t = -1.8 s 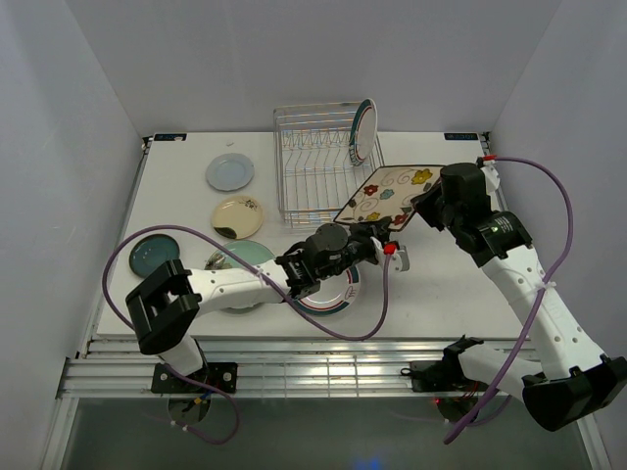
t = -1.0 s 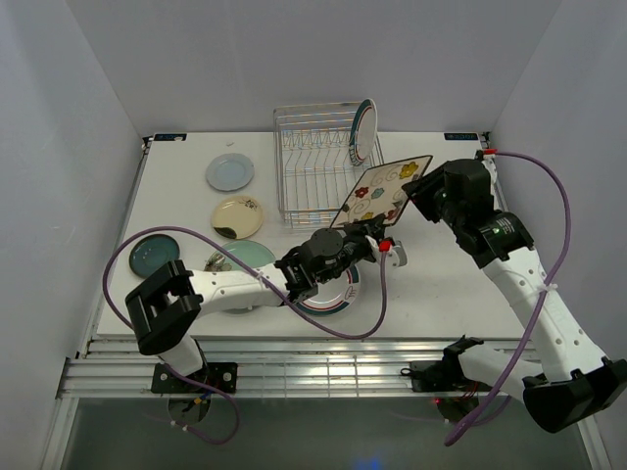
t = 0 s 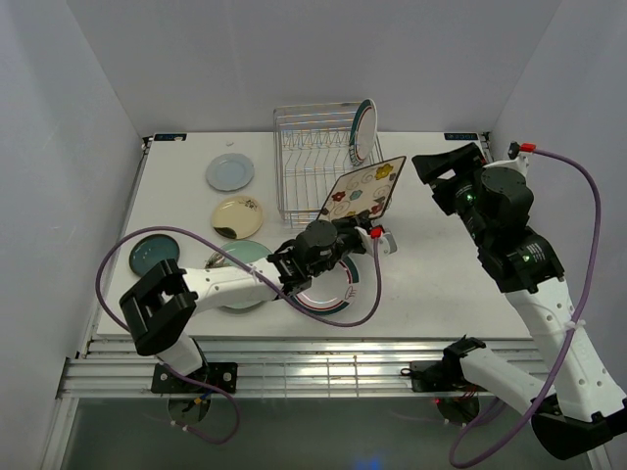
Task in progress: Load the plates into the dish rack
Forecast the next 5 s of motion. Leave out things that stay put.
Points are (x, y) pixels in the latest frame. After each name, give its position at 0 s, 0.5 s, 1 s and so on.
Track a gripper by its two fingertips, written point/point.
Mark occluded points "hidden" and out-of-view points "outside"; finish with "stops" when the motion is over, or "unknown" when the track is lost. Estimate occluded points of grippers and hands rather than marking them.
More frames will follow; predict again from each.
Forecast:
square floral plate: (362, 191) (340, 150) (317, 122) (299, 119) (280, 105) (288, 108) (299, 109) (299, 95) (303, 101) (307, 104) (308, 103)
robot's left gripper: (369, 211)/(370, 212) (354, 164)/(354, 165) (329, 126)/(330, 127) (316, 126)/(317, 126) (293, 109)/(293, 110) (297, 110)/(298, 111) (304, 114)/(305, 115) (305, 95)/(306, 96) (311, 109)/(312, 109) (318, 101)/(319, 102) (319, 100)/(319, 100)
robot's right gripper: (415, 157)/(429, 177) (413, 168)/(428, 187) (402, 179)/(418, 197) (392, 189)/(409, 206) (387, 192)/(405, 207) (390, 199)/(407, 213) stops

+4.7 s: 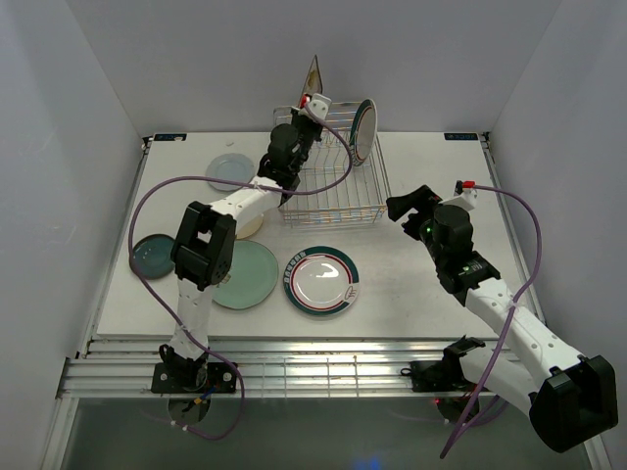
square floral plate: (310, 102) (307, 103) (306, 110) (305, 116) (302, 124) (299, 132) (298, 136) (298, 139) (298, 141) (299, 144) (301, 146)
robot's left gripper: (319, 101)/(320, 101) (317, 101)/(318, 101) (317, 110)/(318, 110) (316, 116)/(317, 116) (313, 126)/(313, 126) (309, 137)/(310, 137) (309, 141)/(310, 142) (307, 150)/(308, 150) (306, 153)/(307, 153) (304, 157)/(307, 158) (302, 164)/(313, 170)

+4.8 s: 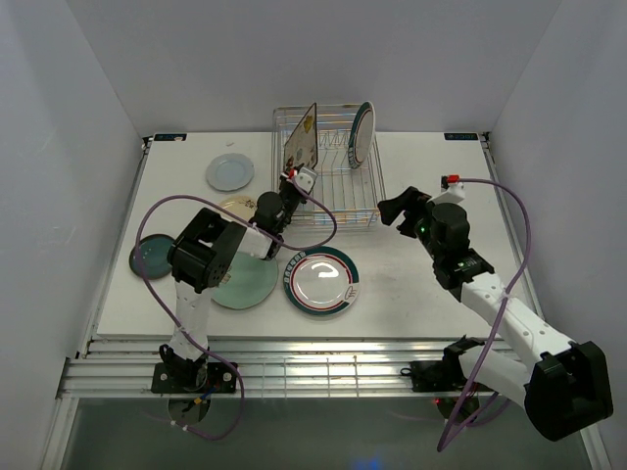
robot's right gripper: (380, 202)/(403, 211) (375, 190)/(399, 197) (351, 155)/(374, 159) (327, 122)/(346, 125) (319, 130)/(335, 134) (305, 139)/(321, 142) (309, 146)/(317, 148) (312, 144)/(319, 146) (313, 143)/(319, 144) (317, 138)/(322, 139) (316, 136)/(321, 137)

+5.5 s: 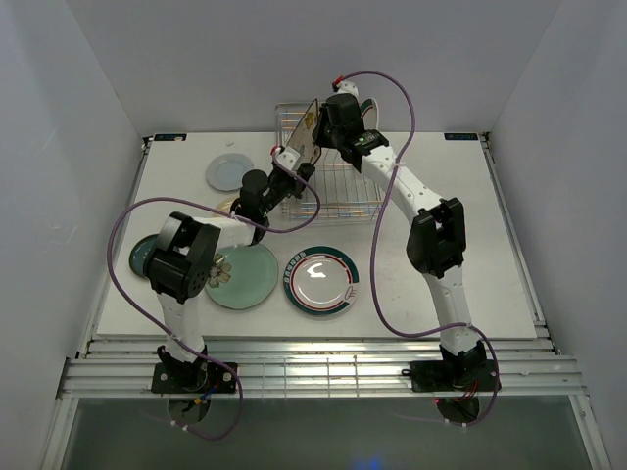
robot's left gripper: (310, 164)/(312, 166) (311, 160)/(314, 162) (310, 160)/(312, 162) (306, 163)/(308, 164) (304, 164)/(306, 166) (304, 162)/(306, 163) (303, 158)/(304, 159) (278, 142)/(279, 142) (275, 147)/(280, 151) (265, 149)/(273, 153) (257, 154)/(266, 158)
robot's right gripper: (314, 133)/(318, 134) (315, 129)/(318, 129) (315, 128)/(318, 128) (310, 130)/(313, 130) (309, 131)/(312, 131) (308, 126)/(311, 126) (310, 123)/(312, 123) (312, 125)/(313, 125) (312, 122)/(313, 122) stops

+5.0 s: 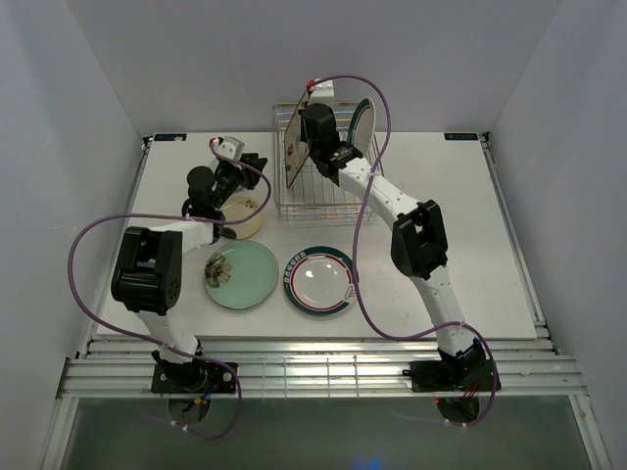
robot's left gripper: (258, 154)/(266, 158) (256, 154)/(264, 158) (253, 157)/(262, 161) (253, 160)/(262, 164) (249, 161)/(263, 166) (241, 165)/(265, 174) (235, 162)/(262, 172) (235, 164)/(262, 173) (235, 164)/(262, 172) (231, 165)/(259, 172) (227, 164)/(256, 171)
robot's right gripper: (310, 119)/(310, 119) (309, 119)/(310, 119) (309, 119)/(311, 120) (302, 112)/(315, 113) (296, 103)/(325, 106) (305, 110)/(336, 110) (328, 163)/(358, 163) (348, 212)/(374, 212) (356, 263)/(377, 266) (352, 271)/(366, 275) (349, 274)/(362, 278)

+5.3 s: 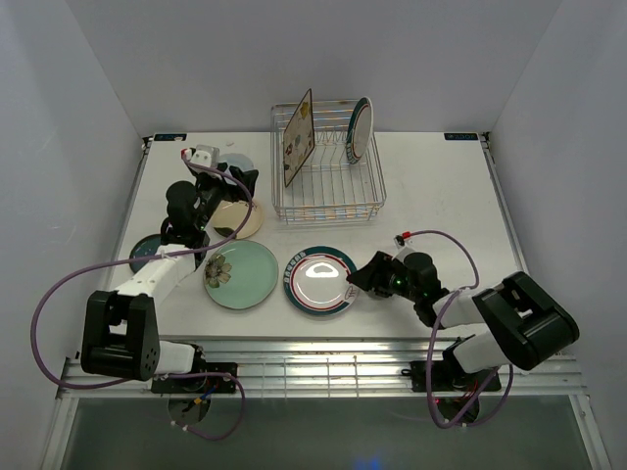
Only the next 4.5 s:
white plate with green and red rim: (321, 280) (321, 280) (320, 280) (321, 282) (322, 283) (322, 283) (323, 285) (328, 266) (332, 242) (337, 214)
robot's right gripper: (347, 276)/(358, 280) (347, 276)/(353, 278) (353, 273)/(355, 274) (355, 274)/(357, 275) (354, 277)/(359, 279) (351, 280)/(355, 281) (352, 278)/(353, 278) (367, 271)/(367, 271) (369, 249)/(370, 249) (372, 211)/(372, 211)

